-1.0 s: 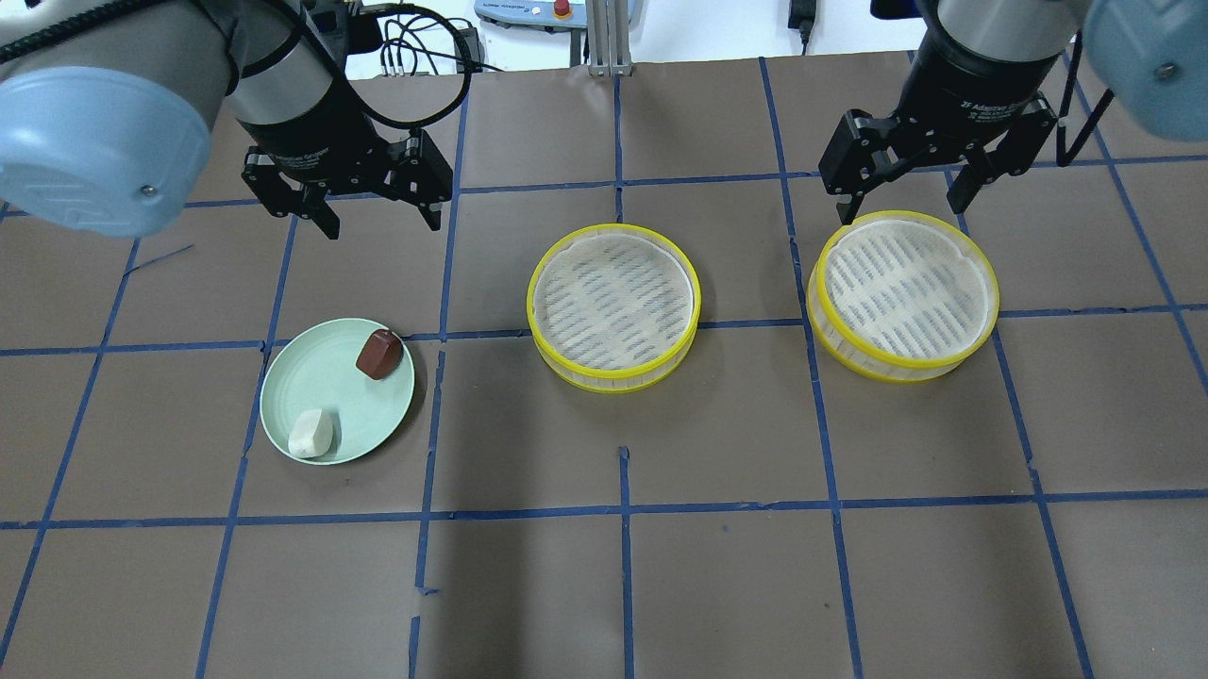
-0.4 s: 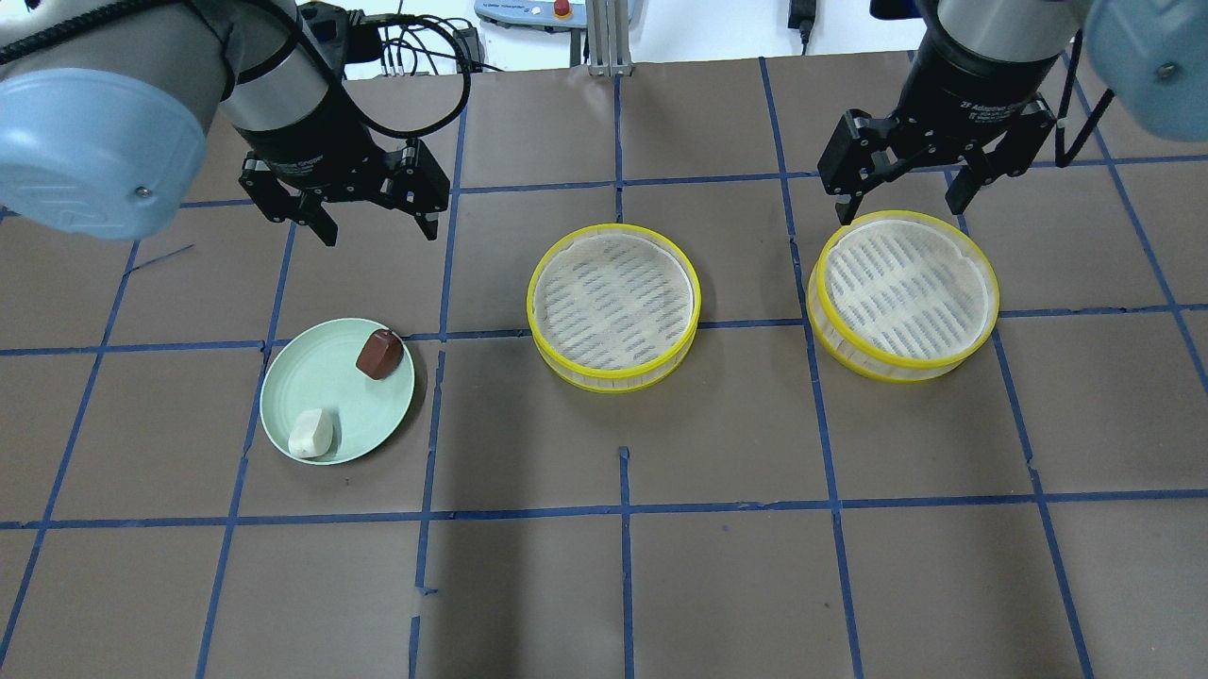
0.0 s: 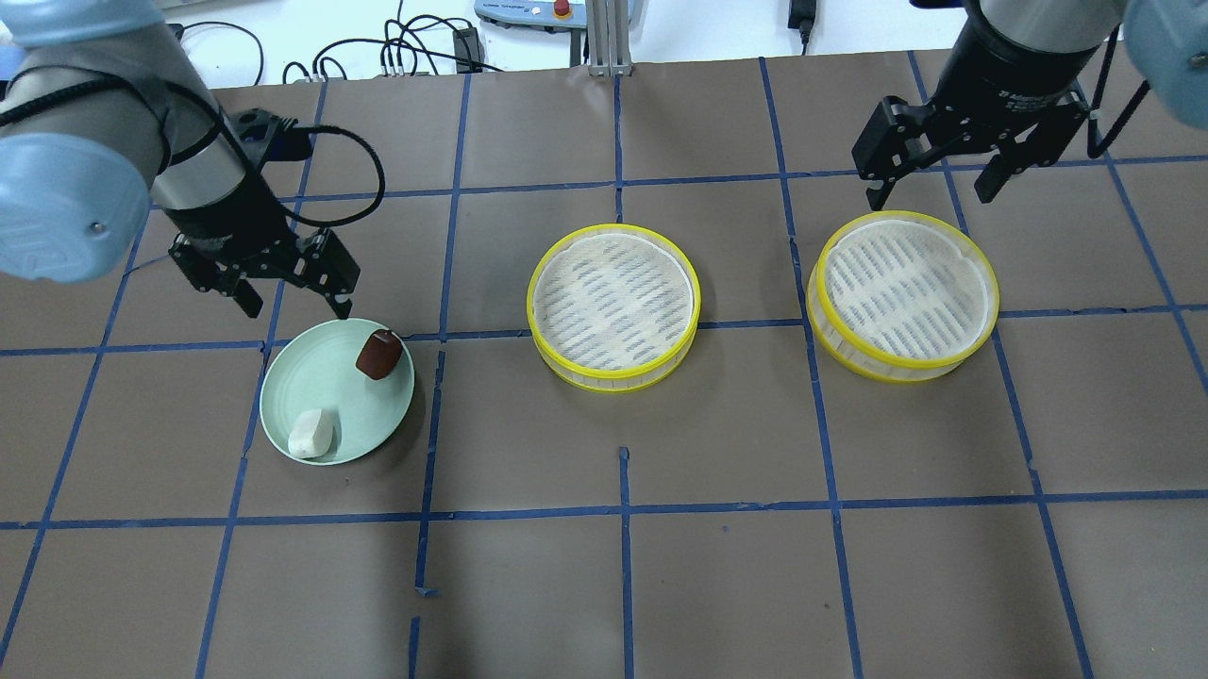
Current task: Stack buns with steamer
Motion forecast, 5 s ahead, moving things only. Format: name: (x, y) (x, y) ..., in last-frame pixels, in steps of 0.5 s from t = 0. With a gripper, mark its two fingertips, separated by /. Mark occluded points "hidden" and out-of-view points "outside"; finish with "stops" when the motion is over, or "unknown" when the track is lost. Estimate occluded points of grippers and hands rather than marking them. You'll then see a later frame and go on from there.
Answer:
white bun: (311, 432) (311, 432) (315, 429) (349, 393) (415, 354) (561, 321) (592, 323) (610, 319) hidden hidden hidden
yellow-rimmed steamer tray: (902, 296) (902, 296) (902, 296) (902, 296) (903, 296) (910, 287) (896, 260) (812, 223) (740, 227) (674, 256) (619, 279)
robot's left gripper: (266, 310)/(348, 310) (248, 402)/(318, 406) (279, 425)/(327, 427) (311, 408)/(316, 408) (405, 350)/(409, 347) (568, 294)/(572, 289) (563, 294)/(589, 262) (485, 307)/(541, 265) (345, 332)/(414, 334) (339, 353)/(399, 361) (366, 366)/(390, 369)
robot's right gripper: (875, 203)/(975, 197) (923, 213)/(1012, 210) (946, 242)/(1025, 236) (964, 272)/(1034, 268) (969, 297)/(1018, 295) (990, 292)/(999, 292) (1002, 252)/(1008, 252) (931, 213)/(938, 213) (780, 238)/(786, 239) (710, 278)/(716, 280) (708, 295)/(715, 296)

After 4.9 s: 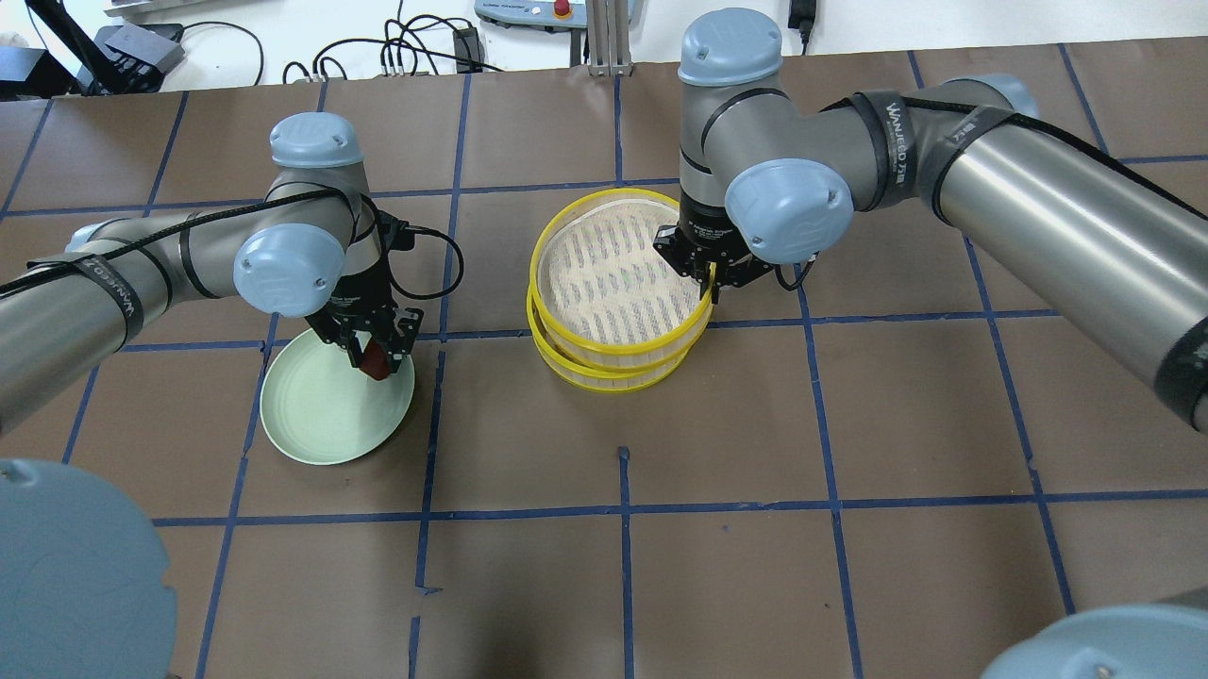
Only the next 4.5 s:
brown bun: (379, 356) (377, 354) (388, 342) (441, 306) (523, 254) (563, 250) (569, 242) stops
robot's left gripper: (359, 364)/(395, 369) (372, 364)/(377, 365) (387, 344)/(392, 343) (473, 313)/(476, 310) (552, 235)/(554, 230) (559, 223)/(562, 211) (544, 249)/(559, 190) (431, 313)/(486, 267) (357, 297)/(426, 279) (316, 234)/(408, 227)
robot's right gripper: (708, 294)/(714, 295) (697, 294)/(704, 295) (692, 297)/(698, 299) (692, 298)/(703, 301) (704, 260)/(761, 270) (821, 185)/(912, 194) (850, 164)/(959, 165) (847, 189)/(955, 186) stops

